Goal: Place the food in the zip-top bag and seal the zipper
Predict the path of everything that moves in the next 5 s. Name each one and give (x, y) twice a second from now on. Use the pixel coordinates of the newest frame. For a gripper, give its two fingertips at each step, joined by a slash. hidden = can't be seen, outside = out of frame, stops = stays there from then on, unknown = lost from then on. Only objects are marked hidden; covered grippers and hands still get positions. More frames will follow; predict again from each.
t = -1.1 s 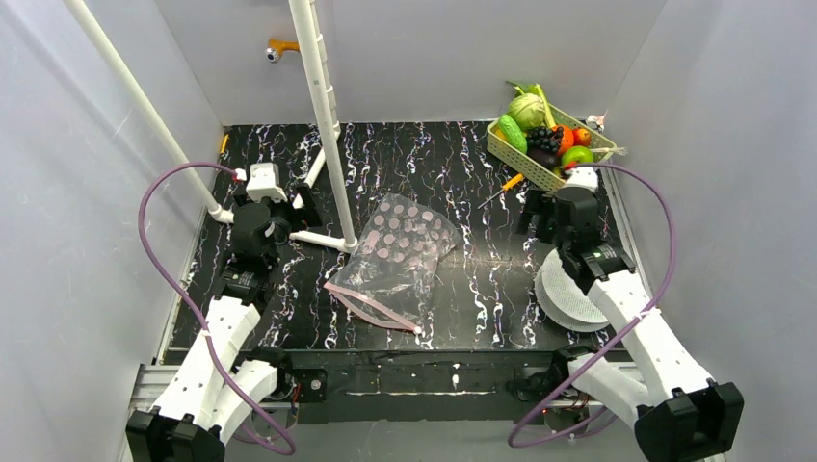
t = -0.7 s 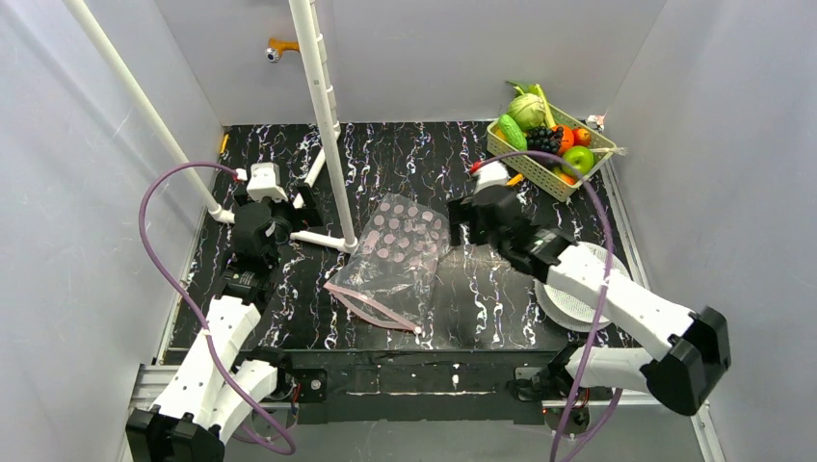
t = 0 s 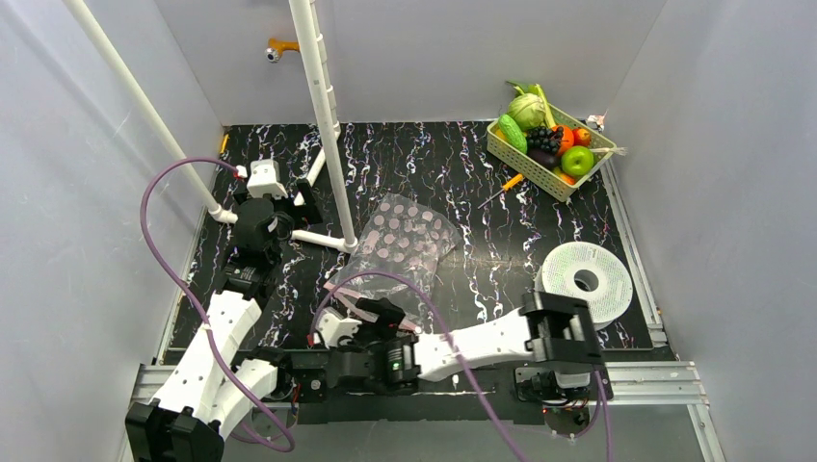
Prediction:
clear zip-top bag with pink dots: (393, 262) (405, 237) (401, 210) (400, 248) (400, 253) (385, 268) (360, 291) (359, 291) (383, 268) (386, 272) (388, 277)
robot's left gripper: (272, 194)/(312, 191) (272, 195)/(312, 192) (279, 195)/(318, 193) (294, 192)/(333, 195) (347, 231)/(370, 237) (372, 246)/(386, 261) (295, 232)/(322, 252) (350, 256)/(378, 259) (390, 236)/(422, 246) (393, 235)/(420, 250) (413, 239)/(432, 251)
robot's right gripper: (365, 330)/(385, 298) (401, 276)/(401, 276) (434, 227)/(434, 227) (418, 268)/(418, 268) (419, 266)/(419, 266) (420, 267)/(420, 267) (362, 285)/(362, 285) (400, 270)/(400, 270) (419, 256)/(419, 256) (430, 262)/(430, 262) (433, 260)/(433, 260)

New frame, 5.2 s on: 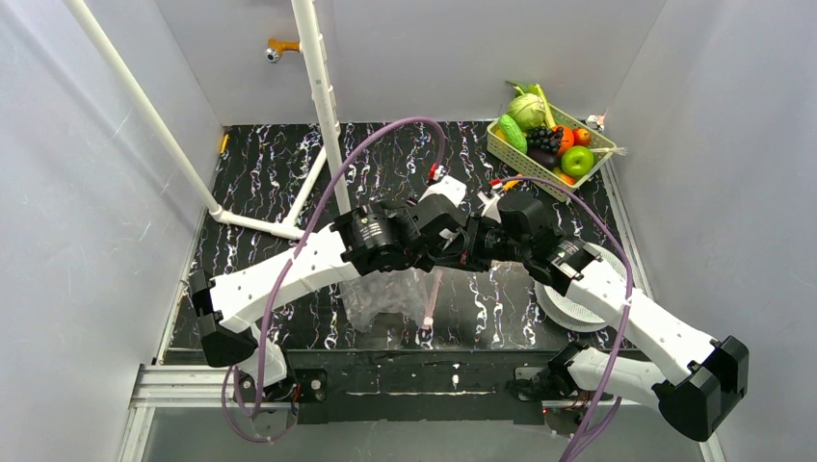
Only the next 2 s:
clear zip-top bag with pink dots: (389, 278) (411, 250) (412, 245) (408, 242) (406, 239)
robot's left gripper: (418, 242)/(430, 250) (396, 217)/(396, 217) (425, 210)/(425, 210) (406, 211)/(406, 211) (405, 212)/(405, 212)
robot's right gripper: (435, 260)/(435, 260) (467, 252)/(467, 252) (460, 254)/(460, 254) (451, 225)/(477, 233) (511, 200)/(547, 214)

